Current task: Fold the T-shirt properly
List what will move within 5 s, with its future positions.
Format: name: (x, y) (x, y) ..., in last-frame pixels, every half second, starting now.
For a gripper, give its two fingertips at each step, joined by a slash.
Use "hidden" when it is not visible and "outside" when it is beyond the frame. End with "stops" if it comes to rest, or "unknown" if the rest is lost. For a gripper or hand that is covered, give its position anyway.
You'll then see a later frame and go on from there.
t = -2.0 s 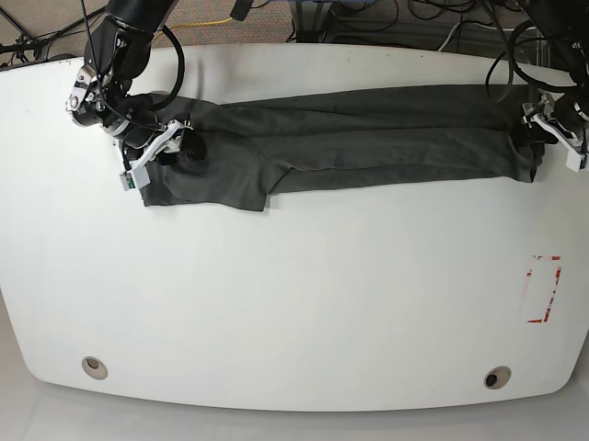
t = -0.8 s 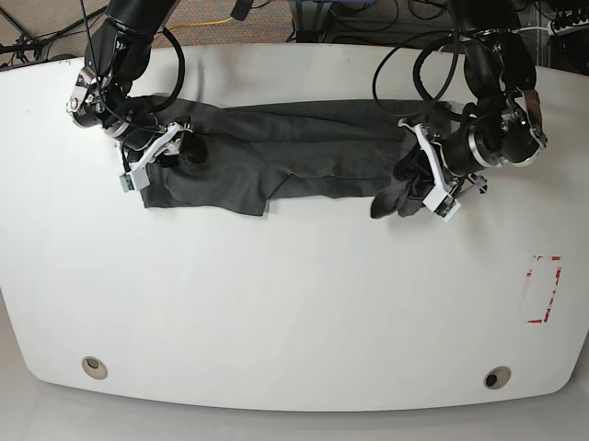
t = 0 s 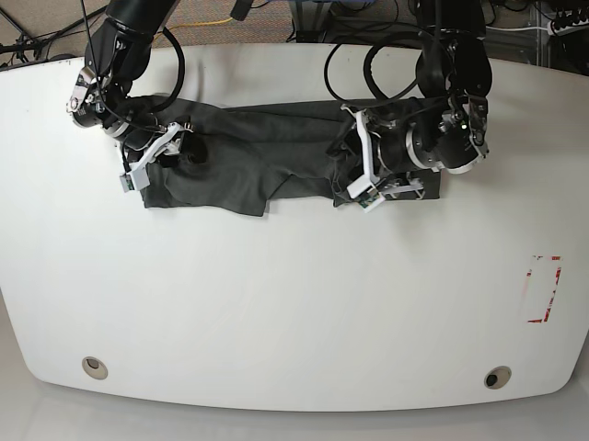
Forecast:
dark grey T-shirt: (288, 154) (287, 152) (287, 152) (287, 152) (291, 152) (299, 162) (321, 167) (330, 167) (344, 166) (356, 165) (360, 162)
robot's left gripper: (346, 185)/(329, 166) (397, 212)/(377, 195) (435, 170)/(430, 167) (435, 167)/(430, 164) (431, 161)/(426, 159) (418, 166)/(413, 164) (404, 166)/(399, 163) (392, 166)/(387, 163) (395, 167)/(390, 165) (479, 183)/(473, 181) (536, 180)/(530, 179)
robot's right gripper: (200, 161)/(176, 162) (198, 159)/(174, 162) (149, 171)/(120, 166) (163, 164)/(139, 156) (207, 163)/(189, 162) (184, 181)/(181, 181) (295, 191)/(291, 193) (354, 186)/(350, 189) (381, 174)/(350, 207) (348, 155)/(317, 189) (374, 134)/(347, 170)

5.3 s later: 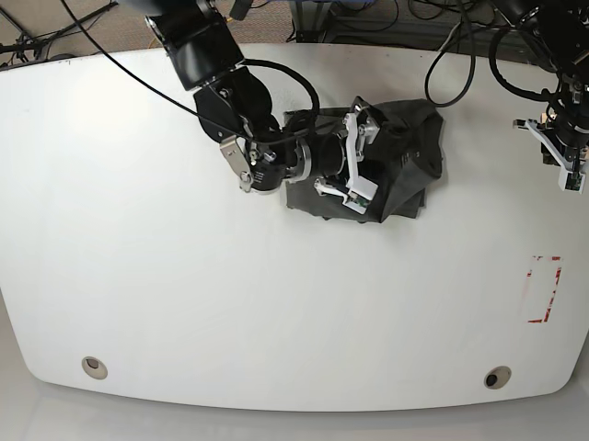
dark grey T-shirt: (364, 161) (364, 163) (362, 163) (361, 163) (366, 176) (372, 174) (377, 173) (377, 173) (404, 177) (421, 180) (456, 180)
robot's left gripper: (556, 172)/(550, 171) (523, 174)/(517, 171) (413, 181)/(408, 177) (408, 173)/(403, 168) (406, 197)/(402, 193) (387, 247)/(382, 242) (419, 233)/(414, 228) (493, 201)/(487, 198) (509, 191)/(503, 189) (457, 198)/(451, 196) (424, 187)/(410, 180)
robot's right gripper: (406, 136)/(383, 170) (448, 200)/(423, 232) (336, 224)/(309, 248) (300, 211)/(294, 216) (297, 197)/(291, 202) (307, 153)/(301, 159) (339, 157)/(333, 164) (294, 188)/(288, 194) (373, 143)/(368, 150) (345, 162)/(339, 169) (321, 158)/(315, 164)

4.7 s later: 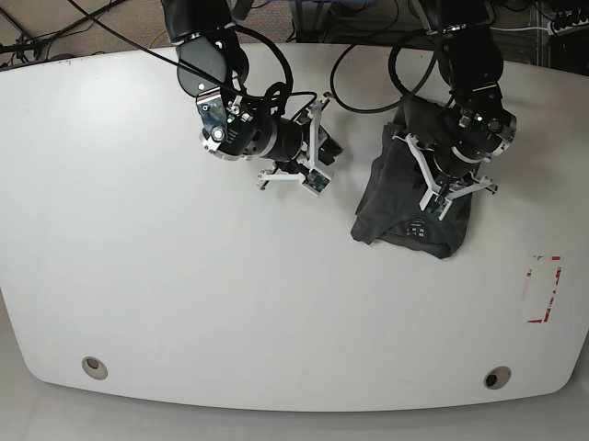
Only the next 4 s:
dark grey T-shirt: (421, 180) (479, 180) (555, 175) (577, 169) stops
robot's left gripper: (428, 200)/(422, 197) (439, 190)/(427, 184) (567, 178)/(557, 177) outside/(587, 206) (497, 258)/(483, 256) (445, 182)/(430, 179) (433, 53)/(419, 49) (444, 0)/outside outside
robot's right gripper: (338, 155)/(332, 162) (321, 159)/(314, 165) (313, 158)/(307, 165) (303, 159)/(297, 166) (213, 217)/(205, 221) (160, 188)/(152, 190) (155, 87)/(147, 88) outside outside

